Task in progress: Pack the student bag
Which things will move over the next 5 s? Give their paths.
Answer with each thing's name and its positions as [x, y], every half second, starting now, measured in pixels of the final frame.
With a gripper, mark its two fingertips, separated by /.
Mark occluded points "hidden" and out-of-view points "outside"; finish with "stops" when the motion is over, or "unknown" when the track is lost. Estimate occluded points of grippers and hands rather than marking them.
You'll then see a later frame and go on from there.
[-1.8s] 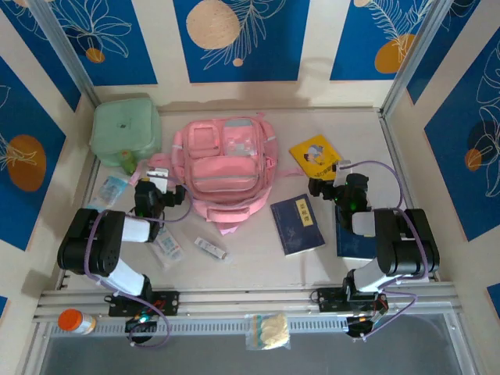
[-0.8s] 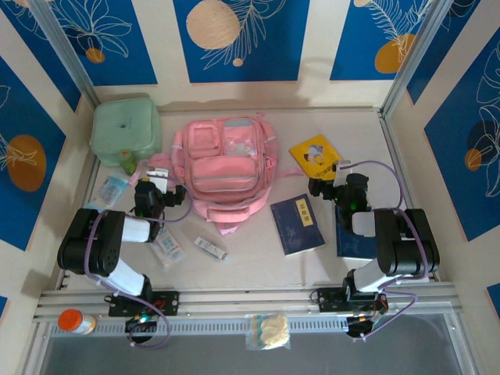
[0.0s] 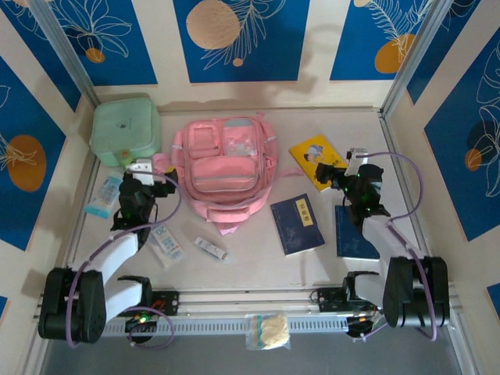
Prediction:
pink backpack: [225, 168] [225, 168] [225, 168] [225, 168] [223, 168] [229, 166] [234, 163] [238, 161] [239, 158] [241, 156] [244, 153]
robot's left gripper: [141, 169]/[169, 168] [150, 179]/[172, 168] [173, 189]/[193, 177] [187, 209]/[208, 196] [197, 208]/[216, 195] [190, 182]/[212, 170] [176, 178]/[199, 166] [203, 201]/[224, 192] [215, 217]/[235, 207] [206, 208]/[219, 198] [197, 190]/[209, 180]
robot's right gripper: [324, 163]/[349, 165] [327, 172]/[347, 187] [282, 178]/[304, 190] [258, 180]/[274, 187] [265, 184]/[265, 184] [255, 186]/[255, 186] [242, 191]/[260, 196] [282, 178]/[298, 188] [278, 175]/[289, 183] [280, 168]/[280, 168] [276, 168]/[277, 168]

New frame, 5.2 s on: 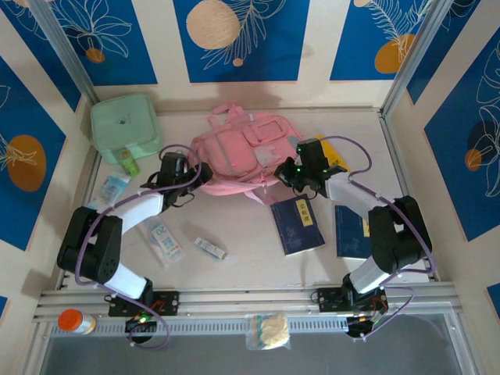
robot's left gripper: [191, 182]/[207, 171] [217, 195]/[234, 193] [255, 202]/[267, 206] [258, 193]/[260, 193] [255, 194]/[255, 194] [227, 200]/[227, 201] [253, 204]/[261, 207] [252, 190]/[265, 191] [248, 186]/[258, 186] [246, 185]/[254, 184] [248, 181]/[248, 181]

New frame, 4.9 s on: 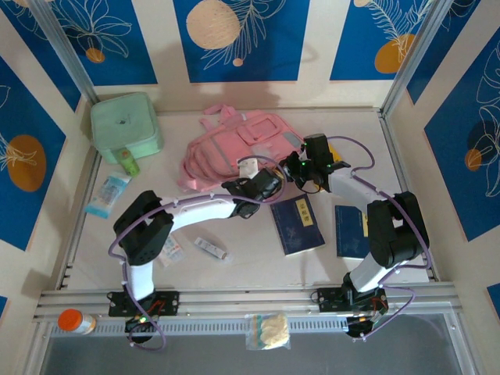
pink backpack: [240, 150] [242, 150] [244, 150] [245, 149] [247, 148] [239, 157] [240, 158] [238, 156] [235, 159] [233, 163] [232, 163]
robot's left gripper: [248, 180]/[249, 180] [237, 185]/[237, 185] [234, 191]/[236, 191] [234, 186]/[234, 186] [213, 191]/[214, 191] [216, 199]/[216, 199] [218, 199]/[218, 199] [216, 201]/[216, 201] [210, 202]/[210, 202] [214, 206]/[214, 206] [215, 206]/[216, 206]
robot's right gripper: [277, 170]/[277, 170] [281, 163]/[281, 164] [279, 165]/[279, 166] [279, 164]/[280, 165] [285, 157]/[285, 157] [283, 159]/[293, 173] [242, 189]/[254, 205] [248, 188]/[249, 189] [270, 169]/[274, 171] [246, 187]/[260, 200] [242, 197]/[249, 205]

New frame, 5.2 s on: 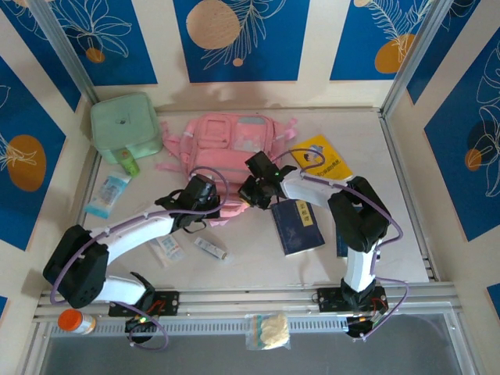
robot's left gripper: [215, 205]/[215, 205] [197, 202]/[198, 202] [188, 192]/[188, 192] [188, 181]/[189, 181] [188, 180]/[188, 180] [170, 176]/[181, 174] [207, 189]/[221, 187] [248, 192]/[264, 192] [253, 190]/[269, 190] [275, 190]/[291, 190] [292, 182]/[303, 183]
robot's right gripper: [246, 199]/[246, 199] [265, 183]/[265, 183] [272, 181]/[273, 181] [272, 179]/[272, 180] [271, 176]/[272, 177] [265, 175]/[281, 180] [313, 156]/[334, 168] [334, 147]/[352, 162] [332, 156]/[349, 172] [317, 176]/[334, 193] [320, 173]/[333, 186]

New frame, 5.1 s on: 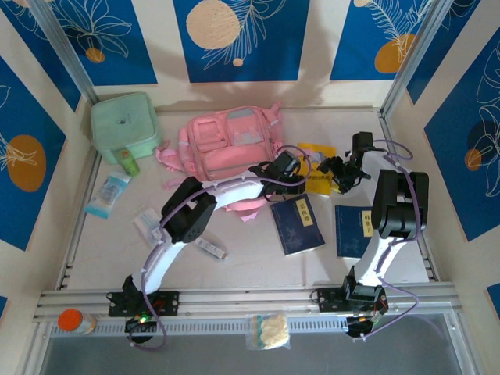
yellow book: [314, 169] [314, 168] [314, 167] [314, 165] [314, 165] [315, 164] [322, 165] [307, 181] [286, 202] [290, 205] [292, 205]
robot's left gripper: [290, 185]/[301, 185] [291, 183]/[296, 183] [290, 183]/[295, 183] [290, 182]/[295, 182] [290, 182]/[295, 182] [289, 181]/[296, 182] [270, 165]/[282, 164] [232, 170]/[246, 160] [231, 174]/[241, 156] [243, 194]/[254, 182] [268, 220]/[280, 217]
robot's right gripper: [320, 174]/[333, 187] [318, 173]/[334, 186] [314, 174]/[330, 186] [317, 167]/[328, 175] [325, 170]/[328, 172] [328, 168]/[328, 168] [335, 155]/[336, 155] [306, 150]/[306, 150] [274, 143]/[274, 143] [298, 165]/[308, 171] [301, 194]/[309, 200]

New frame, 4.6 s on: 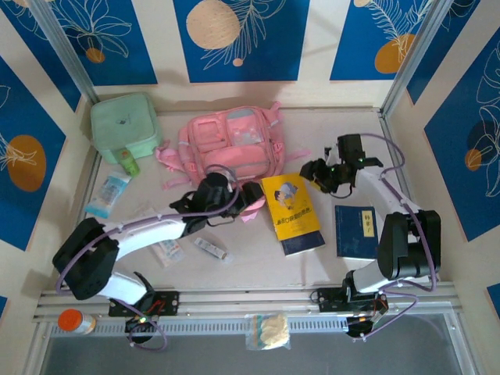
yellow book: [291, 205] [293, 204] [295, 203] [292, 196] [269, 166] [257, 145] [267, 133] [264, 136] [281, 150] [295, 160] [302, 165]
robot's left gripper: [250, 202]/[262, 192] [269, 219]/[280, 217] [276, 215]/[281, 215] [281, 212]/[283, 211] [265, 181]/[267, 181] [242, 157]/[243, 157] [251, 145]/[252, 145] [244, 149]/[246, 149] [238, 153]/[247, 154] [228, 170]/[244, 180] [238, 169]/[250, 183]
robot's right gripper: [301, 176]/[310, 183] [301, 195]/[308, 200] [300, 197]/[307, 203] [299, 195]/[310, 202] [294, 166]/[311, 178] [276, 155]/[285, 161] [274, 150]/[277, 154] [280, 150]/[281, 152] [282, 156]/[283, 157] [312, 176]/[313, 177] [319, 179]/[320, 181]

